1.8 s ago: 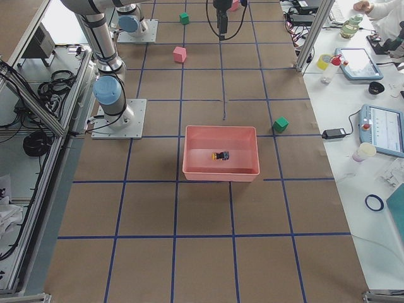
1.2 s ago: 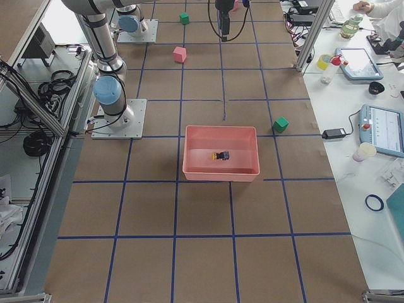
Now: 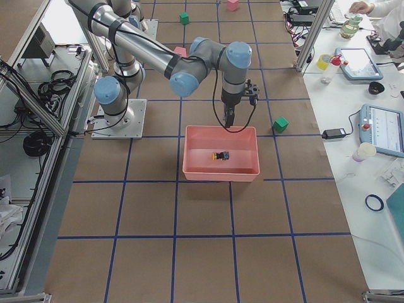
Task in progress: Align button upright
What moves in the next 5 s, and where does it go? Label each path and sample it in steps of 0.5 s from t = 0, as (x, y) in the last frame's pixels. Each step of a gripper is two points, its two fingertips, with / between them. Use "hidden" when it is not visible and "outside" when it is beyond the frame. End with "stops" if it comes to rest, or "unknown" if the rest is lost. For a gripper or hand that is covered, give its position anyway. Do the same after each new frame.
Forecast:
robot's right gripper: (227, 110)/(227, 126) (226, 128)/(226, 144) (226, 132)/(226, 148) (227, 135)/(227, 151) (229, 141)/(229, 157) (228, 142)/(229, 158) (228, 142)/(229, 158) (226, 142)/(228, 158) (224, 142)/(226, 158) (223, 144)/(224, 157) (222, 148)/(223, 155)

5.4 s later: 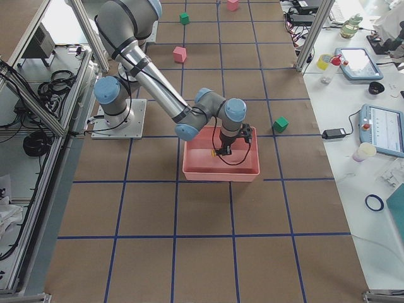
yellow and black push button: (220, 152) (226, 132) (231, 112) (236, 91) (234, 75) (231, 64) (227, 63) (223, 61) (222, 64) stops
robot's right gripper: (223, 147)/(224, 154) (226, 142)/(227, 149) (237, 118)/(238, 125) (240, 86)/(241, 92) (238, 66)/(238, 71) (234, 59)/(233, 64) (228, 56)/(227, 61) (226, 58)/(226, 62) (224, 60)/(224, 65) (224, 59)/(224, 66) (226, 52)/(225, 63)

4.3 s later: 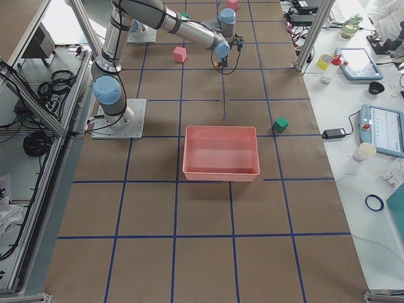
robot's left gripper: outside outside outside outside outside outside outside outside outside outside (220, 5)/(222, 14)
robot's right gripper: (224, 61)/(223, 66) (225, 56)/(224, 66) (227, 50)/(227, 62) (229, 50)/(230, 63) (221, 34)/(222, 46) (220, 30)/(221, 42) (221, 31)/(223, 44) stops

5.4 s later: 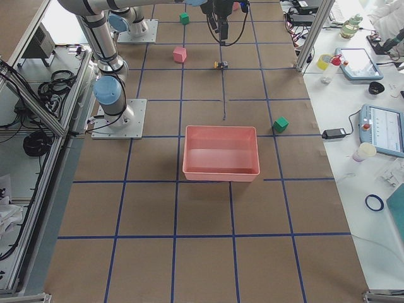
yellow and black push button: (221, 65) (221, 65) (221, 65) (221, 65) (221, 65) (221, 65) (221, 65) (222, 64) (225, 60) stops
robot's left gripper: (216, 24)/(217, 33) (210, 45)/(211, 54) (212, 55)/(213, 63) (213, 58)/(214, 66) (215, 62)/(216, 70) (216, 64)/(216, 70) (219, 64)/(220, 69) (219, 65)/(220, 68) (221, 61)/(222, 65) (226, 54)/(227, 58) (223, 53)/(227, 55)

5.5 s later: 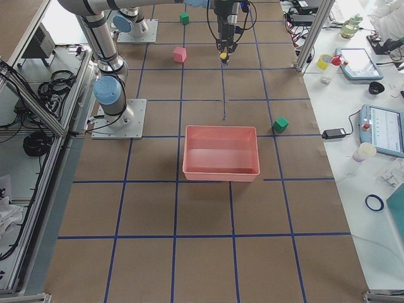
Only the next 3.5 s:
robot's left gripper: (222, 59)/(227, 60) (220, 61)/(225, 62) (216, 58)/(228, 60) (222, 39)/(235, 41) (215, 9)/(225, 13) outside outside outside

